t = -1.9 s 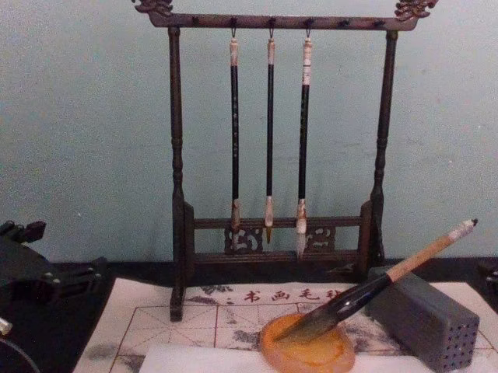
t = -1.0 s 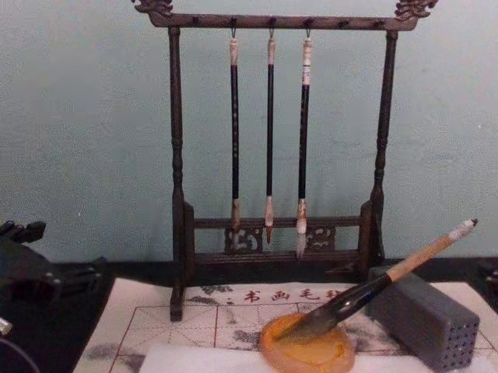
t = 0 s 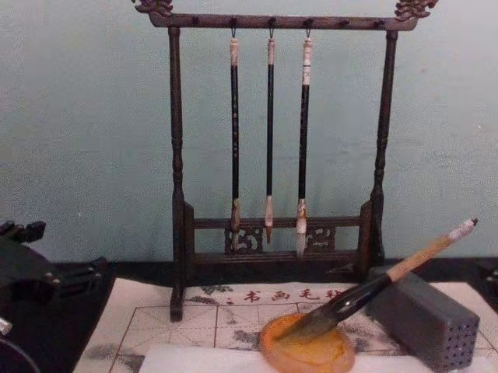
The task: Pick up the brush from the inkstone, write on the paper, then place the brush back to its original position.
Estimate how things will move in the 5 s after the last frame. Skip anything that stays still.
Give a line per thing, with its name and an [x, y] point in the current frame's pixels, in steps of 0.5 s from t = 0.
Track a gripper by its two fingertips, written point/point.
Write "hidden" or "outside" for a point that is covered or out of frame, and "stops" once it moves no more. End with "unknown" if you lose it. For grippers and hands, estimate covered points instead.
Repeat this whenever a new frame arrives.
robot's right gripper: [483, 265]/outside [483, 264]/outside [471, 252]/outside [453, 241]/[496, 263] [436, 227]/[470, 265] [423, 221]/[455, 265] [417, 215]/[447, 261] [409, 219]/[439, 264] [409, 220]/[439, 263] [415, 229]/[432, 254] [422, 237]/[428, 247]

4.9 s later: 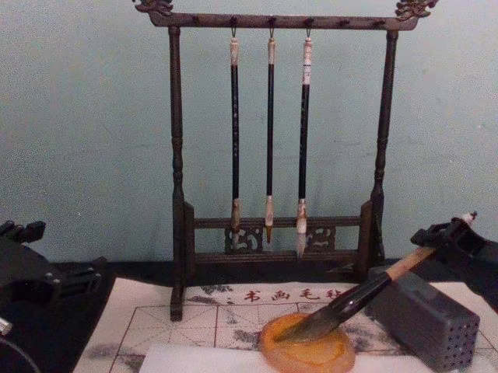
large calligraphy brush with wooden handle: [373, 283] [375, 279] [375, 263] [373, 251] [372, 251] [378, 244] [384, 231] [391, 217] [377, 204] [355, 198] [322, 231]
robot's right gripper: [422, 237]/[428, 247] [423, 233]/[430, 242] [423, 196]/[429, 206] [415, 193]/[421, 201] [408, 198]/[415, 205] [416, 184]/[423, 191] [418, 174]/[425, 179] [421, 158]/[430, 163] [414, 126]/[422, 131] [383, 120]/[390, 124] [341, 149]/[348, 151]

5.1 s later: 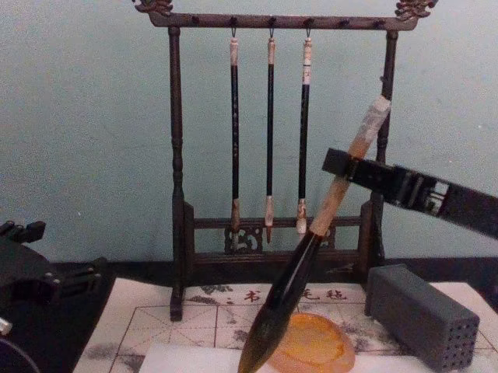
large calligraphy brush with wooden handle: [313, 239] [292, 255] [280, 262] [268, 268] [262, 274] [278, 271] [295, 263] [326, 213] [371, 190] [395, 208] [400, 237]
robot's right gripper: [332, 156]/[339, 157] [303, 171]/[311, 170] [282, 175]/[291, 174] [269, 183]/[278, 181] [272, 195]/[280, 192] [288, 193]/[296, 190] [304, 188]/[312, 185] [337, 137]/[345, 137] [416, 110]/[422, 116] [442, 151]/[448, 160] [450, 185]/[455, 195]

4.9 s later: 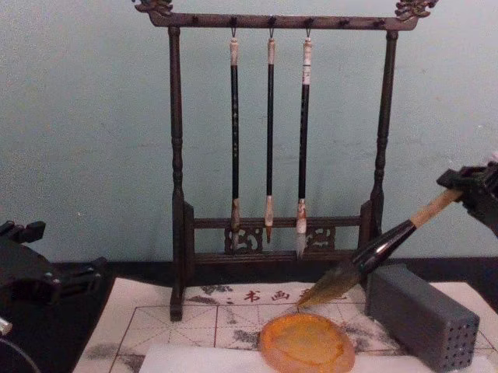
large calligraphy brush with wooden handle: [400, 231] [398, 253] [387, 263] [380, 267] [376, 271] [376, 275] [377, 277] [377, 279] [378, 284] stops
robot's right gripper: [449, 179]/[455, 189] [445, 203]/[451, 213] [436, 213]/[442, 223] [428, 218]/[434, 228] [425, 222]/[431, 232] [424, 227]/[431, 237] [425, 228]/[432, 238] [421, 223]/[433, 242] [414, 211]/[440, 252] [412, 208]/[443, 256] [421, 214]/[451, 263]

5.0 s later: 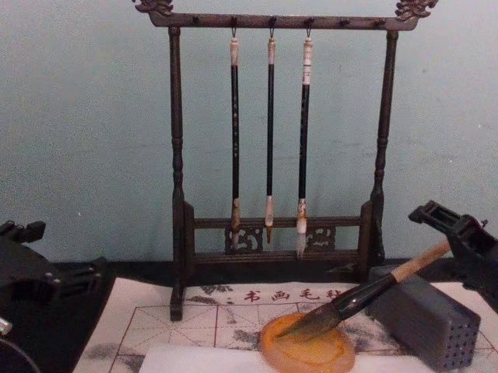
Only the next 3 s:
robot's right gripper: [421, 214]/[451, 263] [440, 224]/[473, 275] [435, 227]/[485, 259] [408, 270]/[469, 264] [411, 280]/[473, 268] stops

